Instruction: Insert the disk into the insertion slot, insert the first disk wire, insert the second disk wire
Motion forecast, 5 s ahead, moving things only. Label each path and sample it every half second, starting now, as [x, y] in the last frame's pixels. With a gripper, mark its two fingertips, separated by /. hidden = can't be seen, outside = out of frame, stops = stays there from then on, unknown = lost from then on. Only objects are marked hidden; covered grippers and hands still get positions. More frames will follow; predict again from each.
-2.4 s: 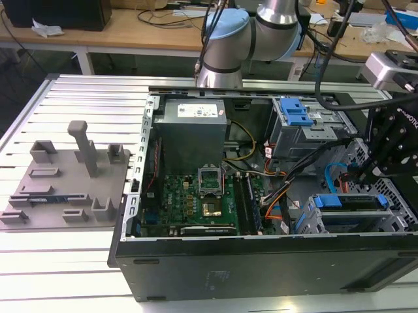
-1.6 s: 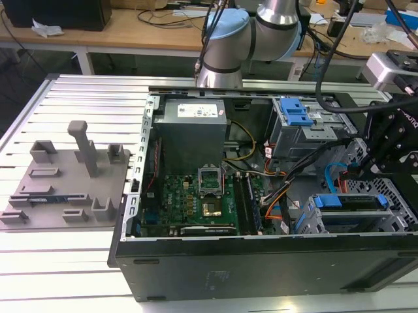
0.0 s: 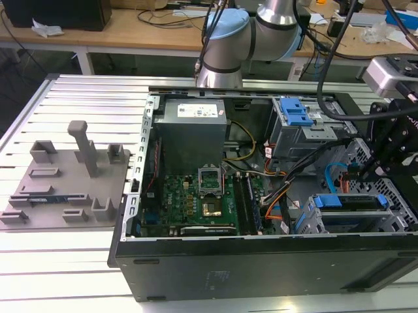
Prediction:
gripper: [368, 175]/[370, 179] [370, 178]/[372, 181] [370, 179]/[372, 183] [371, 184]/[373, 187] [371, 185]/[373, 189] [371, 185]/[373, 189] stops

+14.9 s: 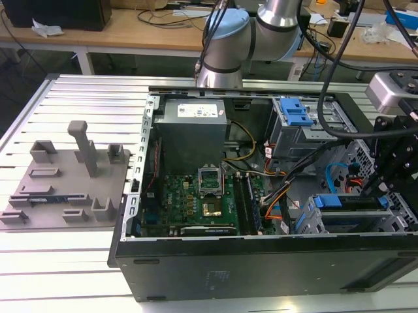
gripper: [372, 190]/[374, 194] [373, 190]/[375, 194] [373, 190]/[374, 194] [372, 191]/[374, 194] [372, 191]/[373, 194] [371, 191]/[373, 195] [370, 192]/[372, 196] [369, 194]/[371, 197] [368, 195]/[370, 198] [368, 188]/[374, 199] [376, 173]/[384, 188]

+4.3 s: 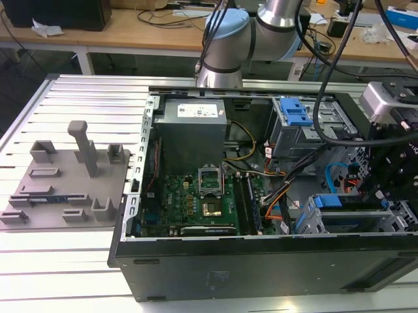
gripper: [367, 193]/[371, 200] [375, 175]/[383, 190] [376, 173]/[384, 188] [375, 172]/[384, 187] [375, 172]/[384, 187] [374, 170]/[382, 184] [370, 166]/[380, 177] [368, 163]/[379, 172] [359, 163]/[369, 171] [353, 156]/[363, 164] [352, 153]/[362, 160]

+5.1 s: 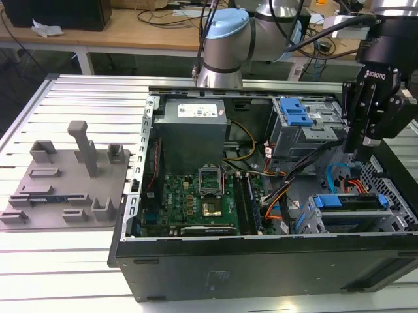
gripper: [352, 153]/[362, 160] [352, 155]/[362, 162] [355, 160]/[365, 168] [354, 162]/[364, 170] [355, 164]/[365, 173] [354, 166]/[365, 174] [354, 167]/[365, 176] [354, 167]/[365, 176] [355, 169]/[362, 175] [357, 171]/[359, 173] [357, 171]/[359, 173]

